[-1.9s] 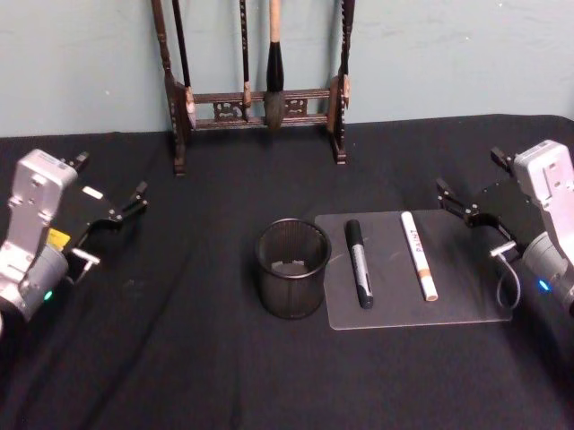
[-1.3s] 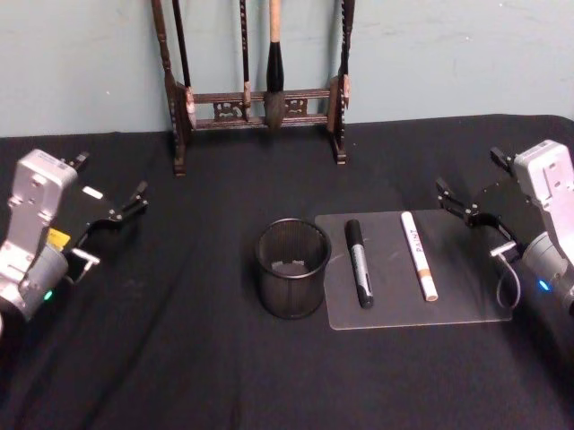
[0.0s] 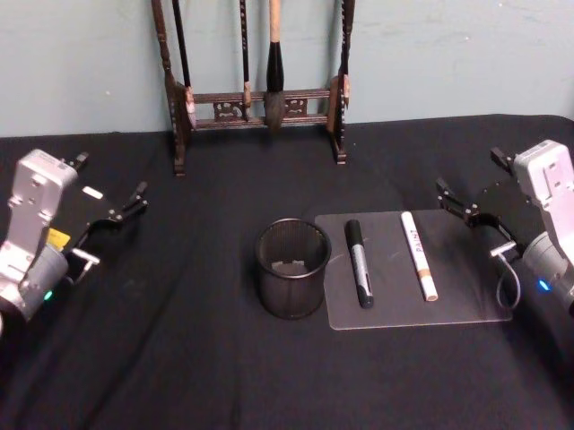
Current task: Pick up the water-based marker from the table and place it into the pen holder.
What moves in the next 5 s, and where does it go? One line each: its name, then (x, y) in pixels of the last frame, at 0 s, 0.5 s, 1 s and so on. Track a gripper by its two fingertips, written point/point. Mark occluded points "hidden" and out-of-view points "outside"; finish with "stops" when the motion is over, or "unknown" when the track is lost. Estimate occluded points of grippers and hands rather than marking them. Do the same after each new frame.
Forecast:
robot's right gripper: (443, 187)/(495, 158) (440, 192)/(491, 163) (428, 206)/(477, 181) (405, 230)/(453, 208) (399, 239)/(445, 219) (393, 246)/(440, 225) (390, 247)/(436, 228) (389, 249)/(434, 230) (389, 249)/(435, 230) (394, 246)/(428, 233) (406, 242)/(418, 237)

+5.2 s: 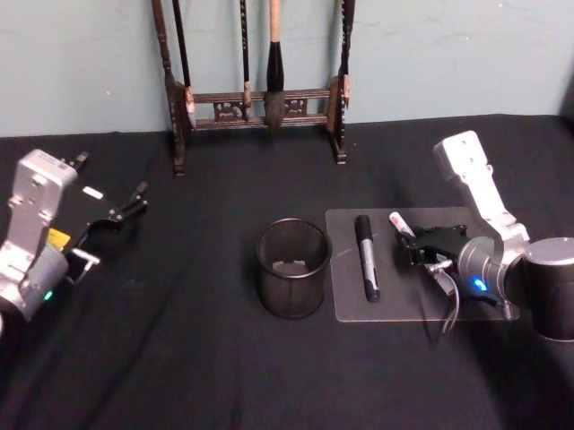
white paint marker: (422, 254) (419, 243) (396, 178) (326, 184) (286, 202) (279, 210) (283, 226) (288, 241) stops
robot's right gripper: (408, 241)/(417, 238) (404, 220)/(412, 216) (374, 158)/(383, 153) (306, 169)/(314, 164) (270, 187)/(278, 182) (264, 196)/(272, 190) (260, 197)/(274, 188) (249, 202)/(283, 179) (271, 151)/(319, 123) (350, 161)/(401, 141) (356, 221)/(403, 201)

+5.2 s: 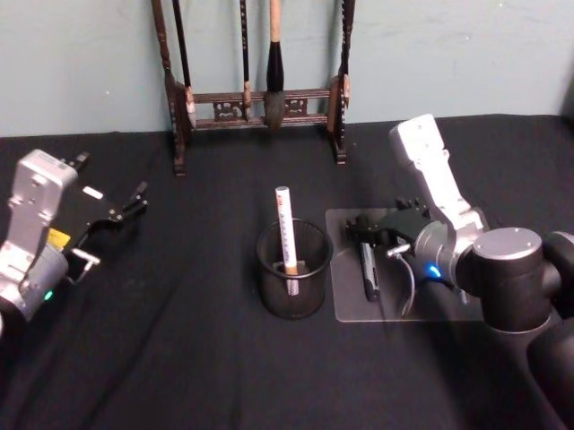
black marker with grey label: (368, 258) (368, 258) (368, 258) (368, 258) (368, 258) (369, 258) (371, 251) (371, 224) (372, 196) (347, 185) (316, 202)
robot's right gripper: (352, 230)/(399, 210) (345, 236)/(391, 216) (342, 240)/(388, 221) (341, 244)/(387, 226) (341, 245)/(387, 226) (347, 242)/(380, 228) (359, 237)/(370, 233) (356, 223)/(367, 219) (354, 165)/(366, 160) (325, 152)/(337, 147) (294, 175)/(306, 169)

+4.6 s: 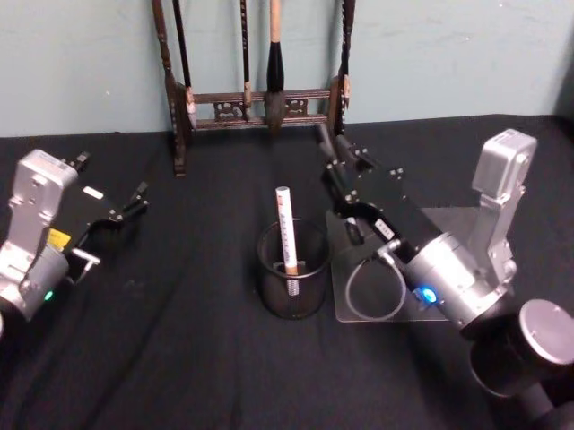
white paint marker: (288, 241) (288, 241) (288, 241) (288, 241) (290, 242) (291, 243) (295, 243) (306, 242) stops
black marker with grey label: (340, 185) (310, 206) (301, 210) (296, 213) (289, 217) (286, 220) (284, 245) (291, 251) stops
robot's right gripper: (317, 157)/(329, 151) (291, 178)/(302, 173) (282, 181)/(294, 175) (277, 185)/(289, 178) (270, 191)/(281, 184) (267, 194)/(279, 187) (260, 196)/(283, 183) (249, 203)/(294, 178) (252, 168)/(304, 140) (367, 123)/(421, 109) (407, 181)/(459, 162)

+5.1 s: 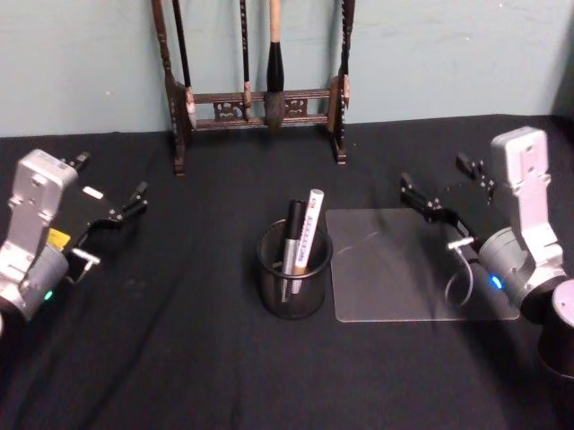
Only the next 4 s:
robot's right gripper: (407, 190)/(459, 170) (407, 210)/(457, 189) stops

